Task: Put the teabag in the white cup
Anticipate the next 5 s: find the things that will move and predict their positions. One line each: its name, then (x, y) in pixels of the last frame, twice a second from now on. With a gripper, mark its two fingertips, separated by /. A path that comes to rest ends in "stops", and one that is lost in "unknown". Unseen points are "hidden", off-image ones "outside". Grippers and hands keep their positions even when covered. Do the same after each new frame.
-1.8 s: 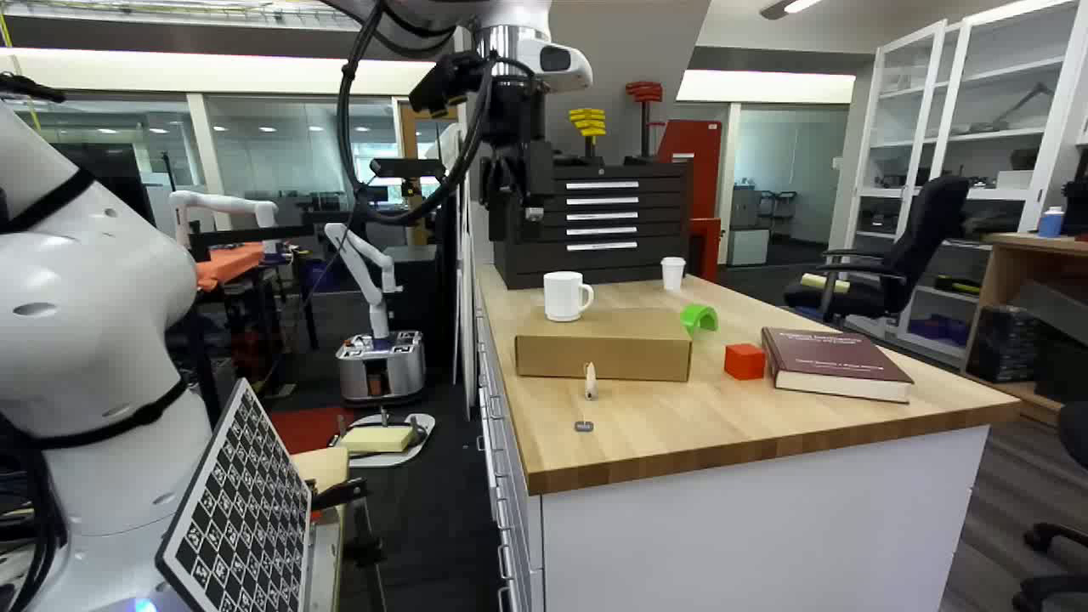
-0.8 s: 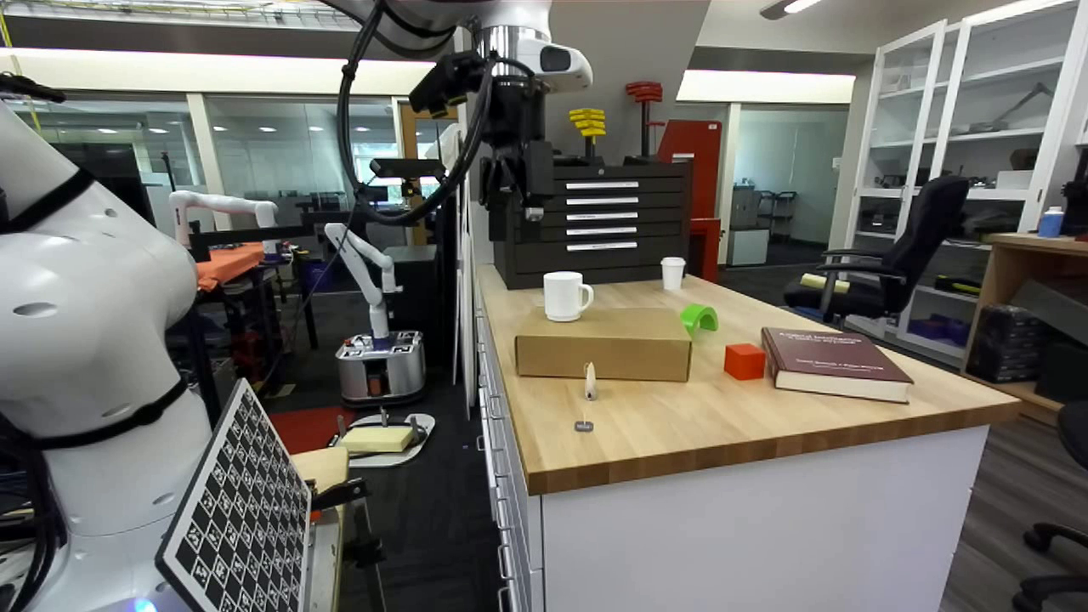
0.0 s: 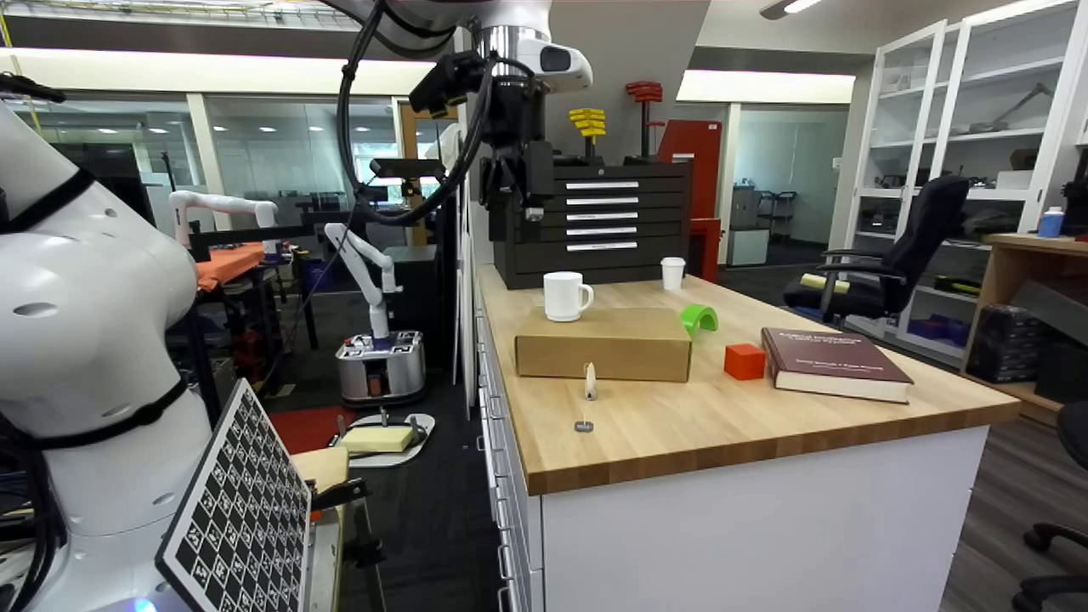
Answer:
gripper: (531, 243)/(500, 241) (531, 243)/(500, 241) (531, 243)/(500, 241) (538, 262)/(505, 258) (553, 291)/(514, 282) (567, 304)/(521, 294) (575, 321)/(525, 311) (589, 345)/(537, 333) (604, 343)/(550, 334) (595, 348)/(541, 340) (592, 345)/(538, 340)

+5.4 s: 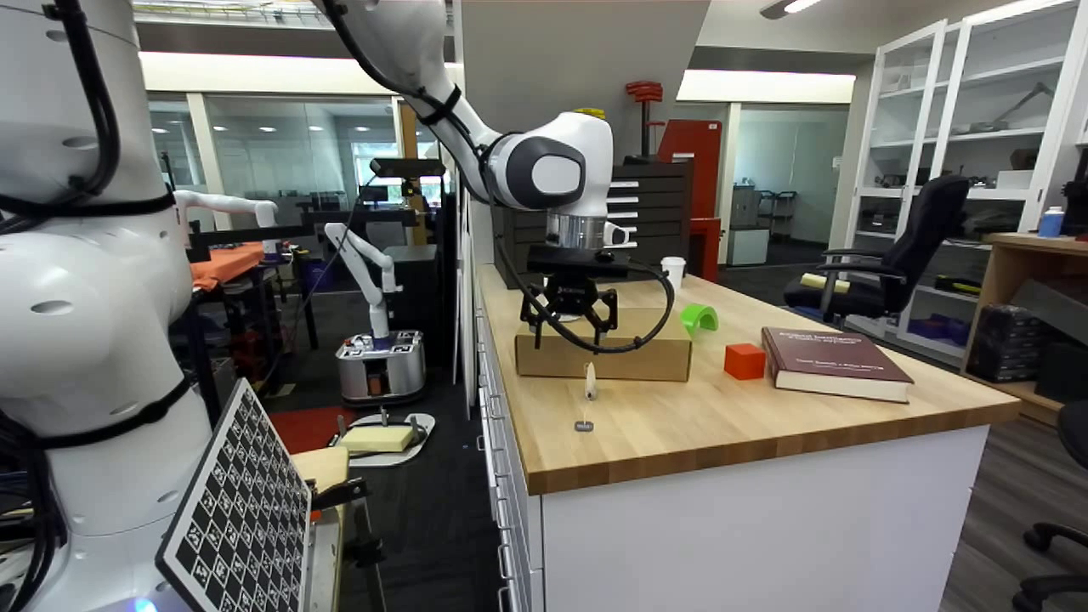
teabag with string and tag: (590, 382) (590, 382) (590, 382) (590, 382) (590, 382) (590, 382) (590, 382) (591, 383) (598, 375) (605, 342) (605, 302)
gripper: (593, 352)/(541, 347) (603, 364)/(553, 362) (625, 357)/(577, 359) (641, 362)/(591, 364) (618, 370)/(568, 365) (612, 370)/(563, 364) (602, 375)/(575, 372) (592, 376)/(590, 376) (601, 372)/(600, 372) (608, 333)/(607, 333) (608, 287)/(607, 287)

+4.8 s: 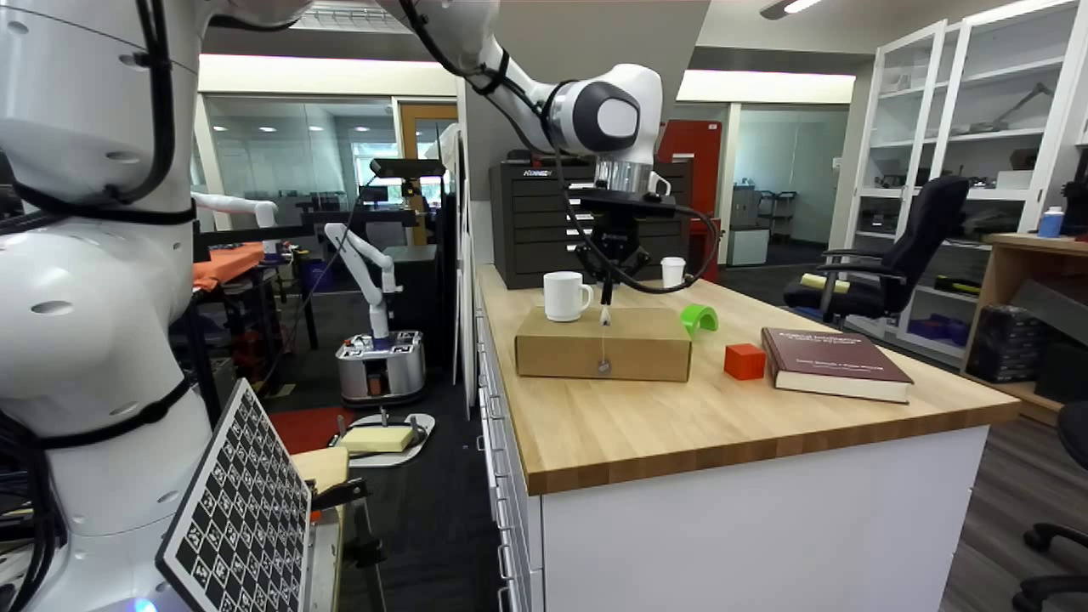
teabag with string and tag: (605, 313) (604, 286) (597, 278) (590, 272) (581, 267) (572, 262) (563, 257) (539, 273) (532, 277) (534, 254) (581, 265)
gripper: (607, 304)/(607, 304) (606, 275)/(605, 275) (601, 269)/(600, 269) (592, 265)/(591, 265) (579, 257)/(578, 257) (573, 254)/(573, 254) (565, 246)/(564, 246) (542, 263)/(540, 263) (534, 269)/(533, 269) (538, 243)/(538, 243) (581, 256)/(581, 256)

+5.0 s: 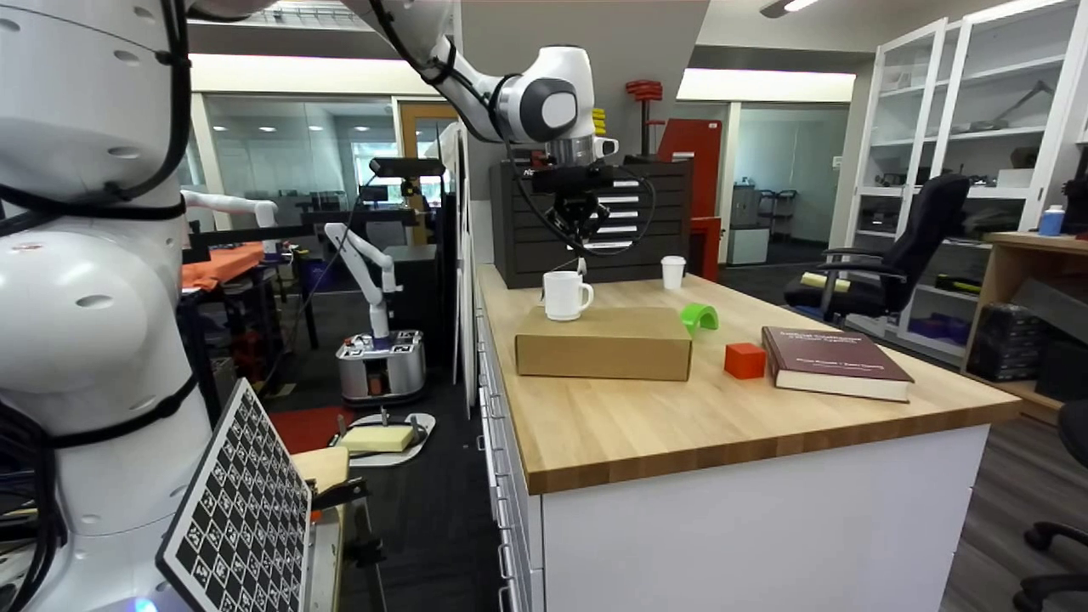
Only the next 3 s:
teabag with string and tag: (581, 265) (580, 264) (566, 261) (559, 274) (559, 298) stops
gripper: (581, 256)/(581, 256) (581, 254)/(581, 254) (564, 254)/(563, 254) (565, 246)/(552, 245) (575, 242)/(542, 239) stops

